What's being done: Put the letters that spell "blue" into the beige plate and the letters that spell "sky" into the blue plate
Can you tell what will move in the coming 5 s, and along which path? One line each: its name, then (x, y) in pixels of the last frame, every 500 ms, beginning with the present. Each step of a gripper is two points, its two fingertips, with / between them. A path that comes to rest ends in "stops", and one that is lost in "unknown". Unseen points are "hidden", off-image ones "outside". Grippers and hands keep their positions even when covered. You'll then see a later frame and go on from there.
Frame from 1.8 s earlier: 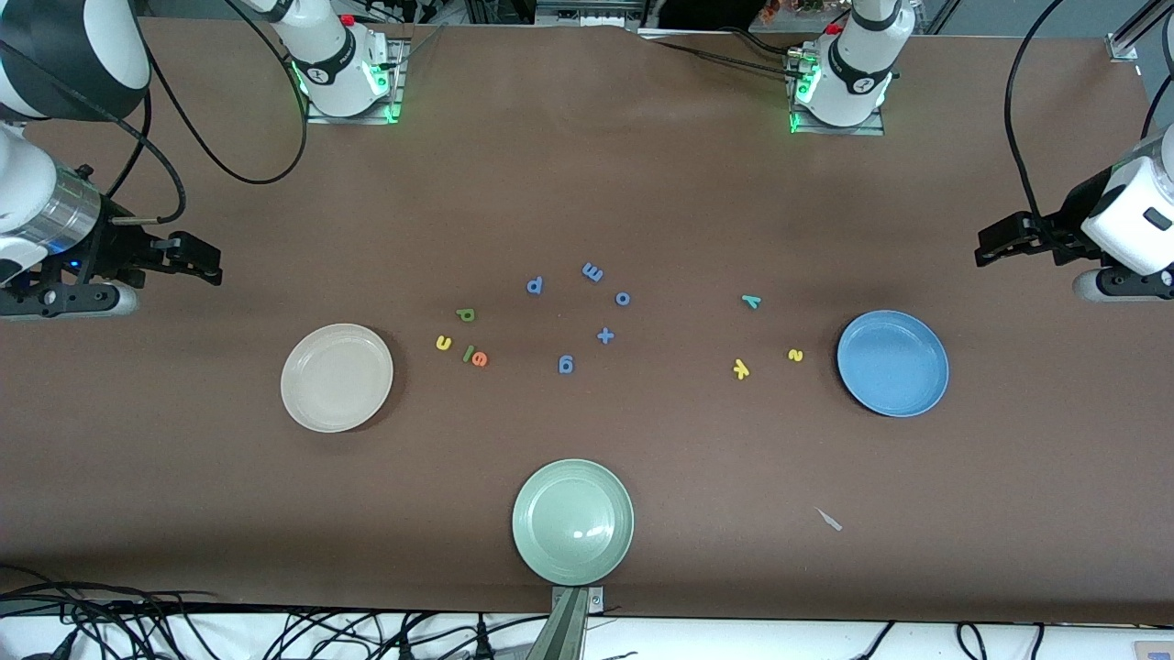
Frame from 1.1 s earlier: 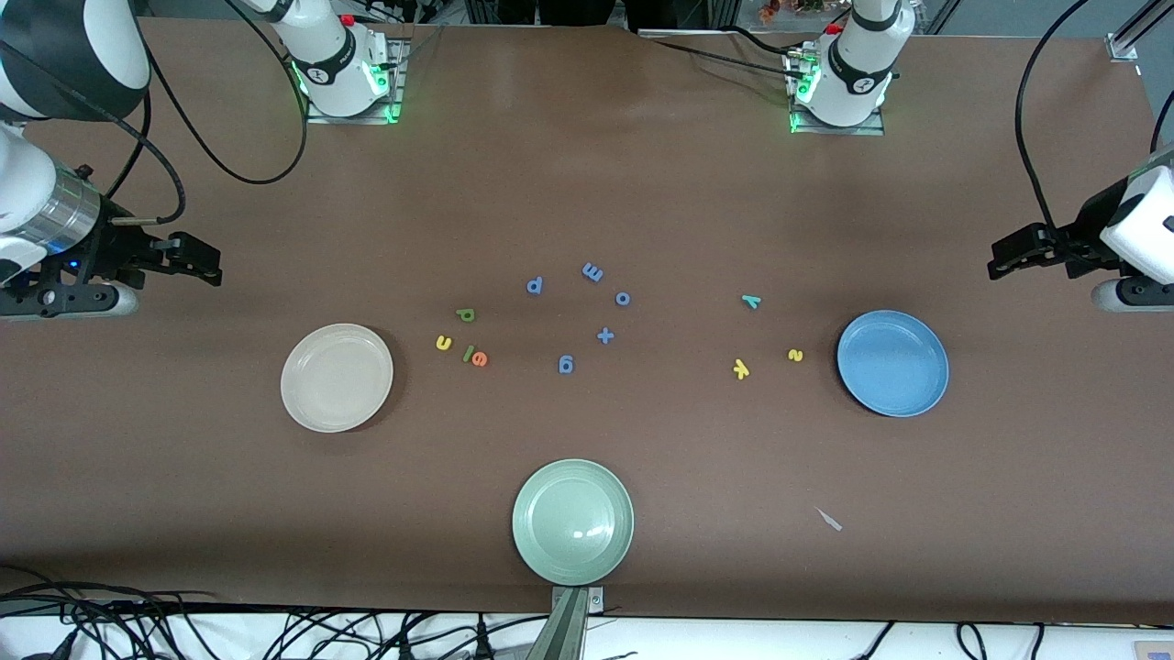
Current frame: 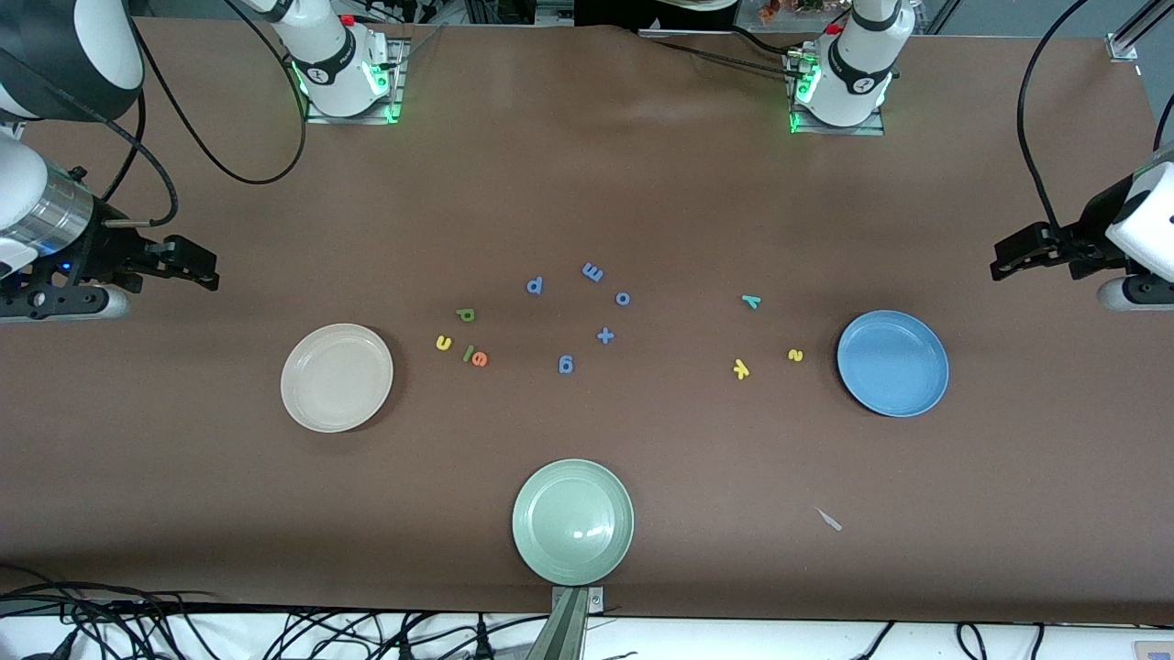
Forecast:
robot's left gripper: (995, 272)/(1067, 271) (995, 273)/(1067, 272) (993, 273)/(1066, 272) (993, 274)/(1065, 273) (992, 274)/(1064, 273) (965, 297)/(1033, 295) (882, 333)/(941, 322) (835, 364)/(884, 345) (808, 367)/(847, 340) (797, 370)/(822, 334) (792, 368)/(807, 340)
robot's right gripper: (145, 287)/(214, 285) (144, 288)/(212, 286) (143, 288)/(212, 286) (146, 288)/(214, 286) (148, 289)/(217, 286) (135, 290)/(206, 286) (136, 289)/(207, 286) (144, 281)/(214, 278) (212, 302)/(277, 297) (351, 325)/(407, 326) (420, 310)/(468, 317)

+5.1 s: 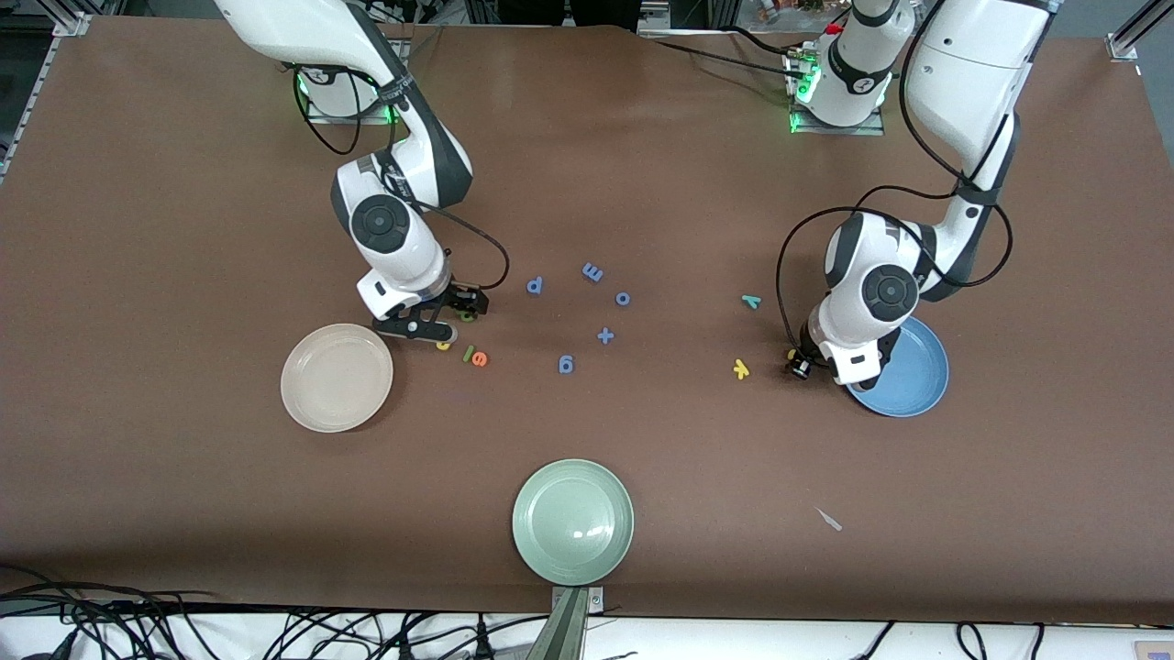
green letter b: (466, 315) (466, 315) (466, 315) hidden hidden hidden hidden hidden hidden (347, 361) (347, 361)
yellow letter s: (794, 356) hidden hidden hidden hidden hidden hidden (877, 350) stops
robot's left gripper: (789, 367)/(803, 341) (785, 365)/(797, 342) (789, 360)/(794, 351) (837, 356)/(842, 347) (887, 349)/(894, 340) (864, 356)/(883, 332) (795, 365)/(814, 341) (753, 370)/(776, 350) (740, 370)/(765, 352) stops
robot's right gripper: (426, 306)/(473, 313) (436, 308)/(481, 316) (447, 311)/(481, 318) (457, 315)/(475, 318) (433, 317)/(451, 321) (335, 345)/(356, 346) (317, 347)/(357, 351) (378, 334)/(417, 343) (420, 337)/(455, 348) (428, 342)/(457, 352) (434, 342)/(446, 346)

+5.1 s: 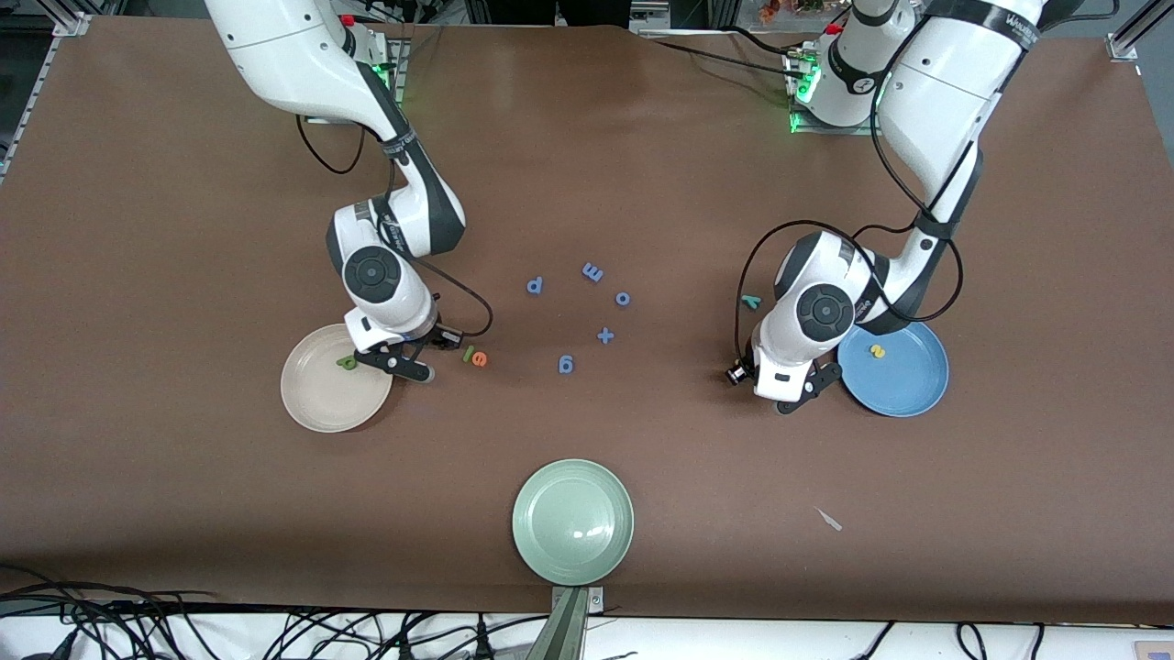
robot's left gripper: (735, 375)/(757, 359) (728, 372)/(749, 358) (735, 370)/(744, 363) (762, 390)/(771, 382) (830, 381)/(839, 374) (884, 371)/(894, 365) (856, 371)/(879, 359) (796, 358)/(817, 343) (756, 325)/(773, 307) (743, 311)/(757, 291) (747, 312)/(759, 293)
robot's right gripper: (429, 341)/(441, 345) (346, 358)/(360, 360) (351, 354)/(378, 359) (416, 337)/(445, 348) (433, 346)/(461, 358) (445, 343)/(473, 354) (448, 344)/(476, 355) (448, 345)/(476, 357) (435, 352)/(463, 363) stops

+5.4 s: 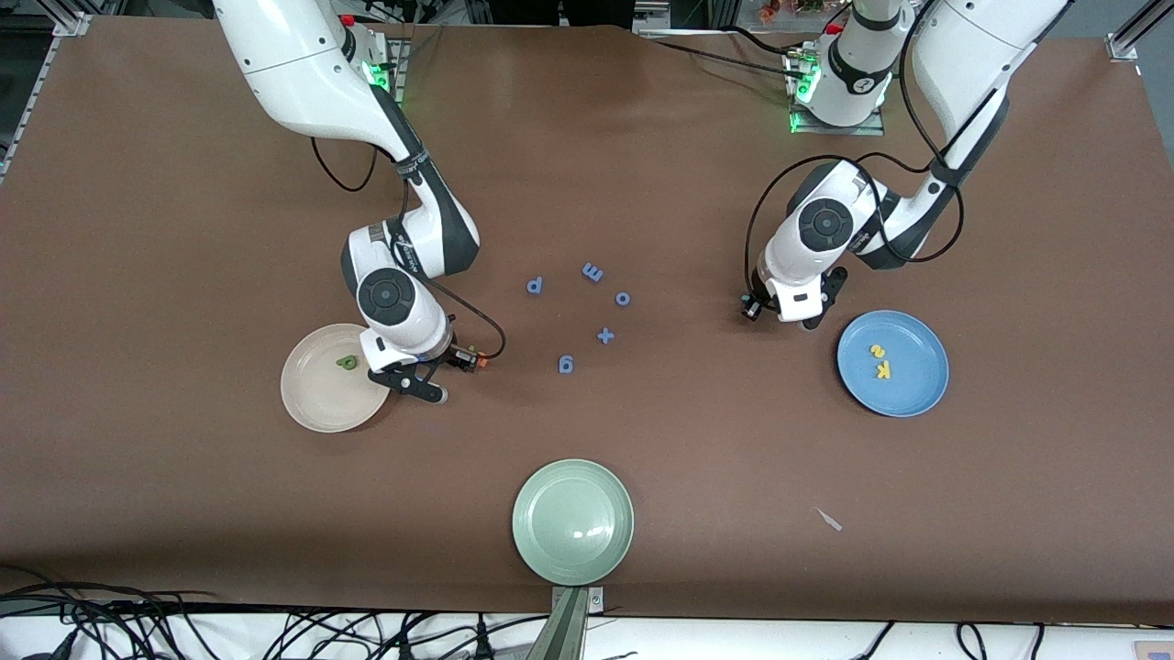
teal letter y: (750, 301) (750, 301) (750, 301) hidden hidden hidden (899, 348) stops
robot's left gripper: (749, 307)/(756, 296) (749, 307)/(755, 297) (749, 307)/(755, 296) (747, 306)/(755, 293) (748, 304)/(753, 296) (772, 314)/(774, 310) (896, 351)/(899, 347) (905, 348)/(908, 343) (916, 365)/(937, 338) (950, 382)/(976, 349) (979, 368)/(1025, 334)
robot's right gripper: (437, 356)/(465, 366) (450, 354)/(478, 366) (458, 352)/(483, 362) (451, 357)/(455, 358) (371, 368)/(376, 369) (350, 368)/(380, 373) (436, 345)/(467, 358) (476, 340)/(510, 357) (474, 339)/(506, 355) (475, 345)/(495, 354) (426, 358)/(441, 363)

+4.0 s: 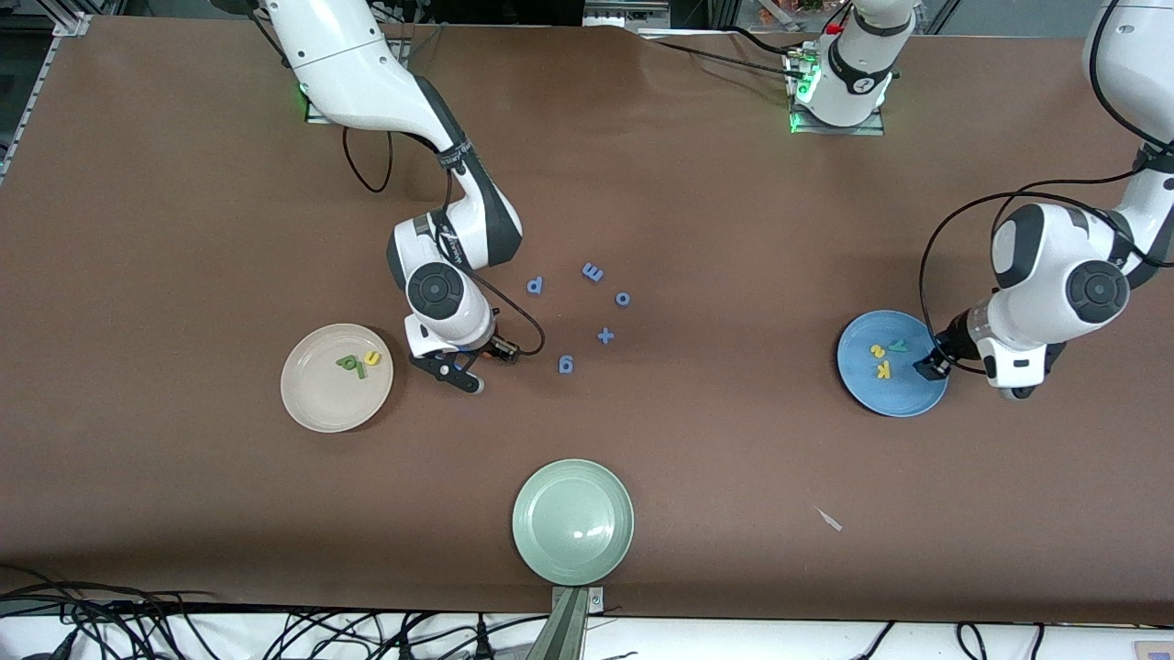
robot's left gripper: (917, 365)/(937, 339) (951, 382)/(978, 349) (979, 367)/(1026, 333) (1007, 303)/(1067, 281) (1000, 247)/(1069, 238) (997, 240)/(1068, 233) (983, 238)/(1055, 235) (988, 240)/(1061, 236) (999, 242)/(1074, 238) (1005, 253)/(1080, 247) (1003, 254)/(1077, 249)
robot's right gripper: (474, 339)/(506, 355) (475, 345)/(495, 354) (423, 359)/(438, 363) (322, 363)/(341, 364) (296, 371)/(344, 372) (264, 365)/(327, 364) (178, 318)/(254, 313) (124, 278)/(201, 273) (130, 237)/(200, 233) (139, 228)/(209, 225) (113, 231)/(185, 230)

